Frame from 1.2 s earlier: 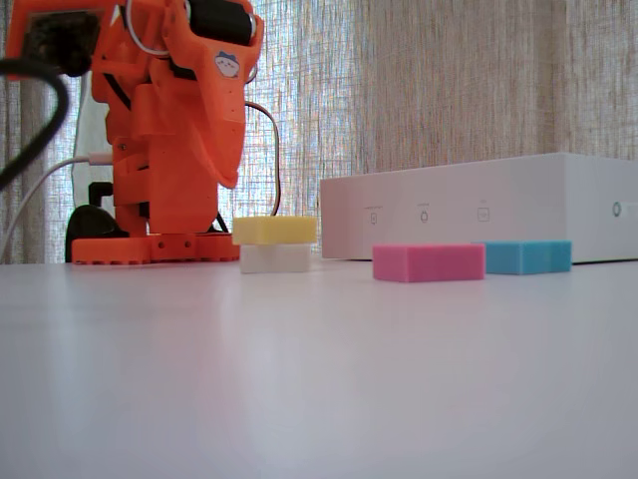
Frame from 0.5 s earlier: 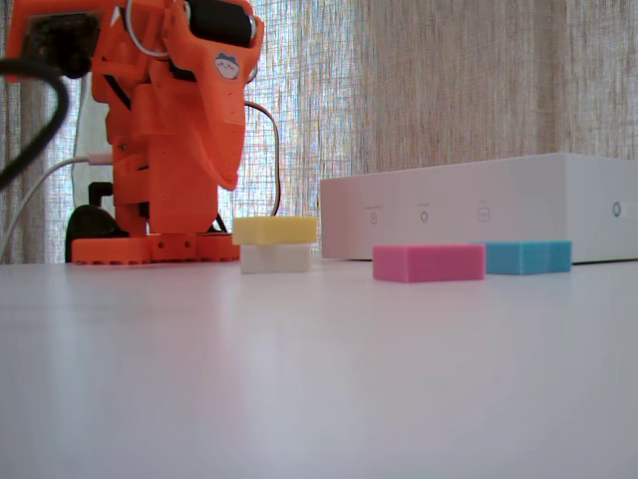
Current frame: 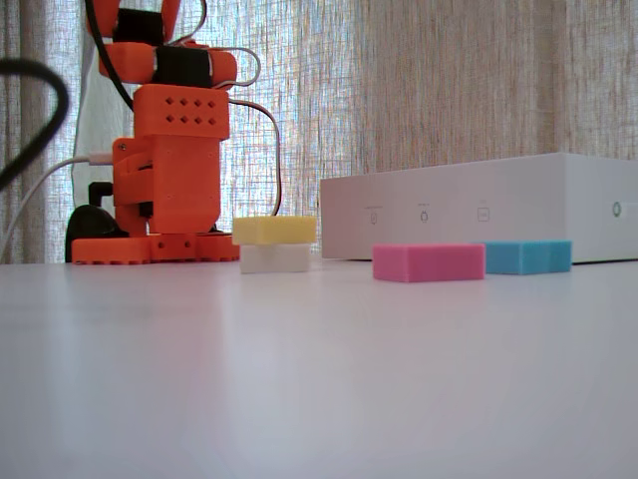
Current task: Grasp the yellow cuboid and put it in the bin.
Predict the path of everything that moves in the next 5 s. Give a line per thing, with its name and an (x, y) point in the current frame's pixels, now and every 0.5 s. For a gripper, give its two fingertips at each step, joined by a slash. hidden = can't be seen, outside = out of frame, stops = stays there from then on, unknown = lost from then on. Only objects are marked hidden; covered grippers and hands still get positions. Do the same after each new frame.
yellow cuboid: (274, 231) (274, 231) (274, 231) (274, 231) (274, 231) (274, 231) (274, 230) (272, 230) (270, 230) (270, 229) (274, 177)
orange robot gripper: outside outside (269, 155)/(314, 134) (257, 184)/(301, 167) (243, 208)/(289, 192) (243, 218)/(290, 204) (247, 229)/(295, 219) (248, 229)/(290, 223) (249, 230)/(285, 227) (250, 230)/(281, 229) (252, 178)/(284, 170)

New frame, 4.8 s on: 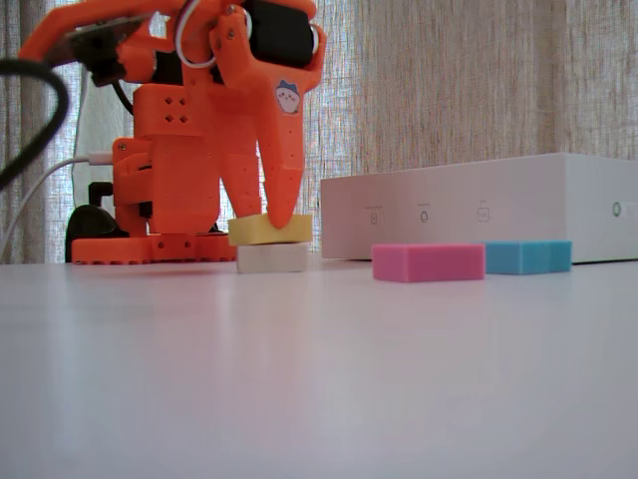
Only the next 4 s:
yellow cuboid: (270, 229) (280, 99) hidden hidden hidden hidden hidden hidden hidden
orange robot gripper: (251, 230)/(279, 228) (253, 102)/(290, 85) (355, 140)/(397, 125) (457, 178)/(504, 166) (528, 114)/(599, 13) outside outside (219, 132)/(226, 130) (210, 181)/(216, 179)

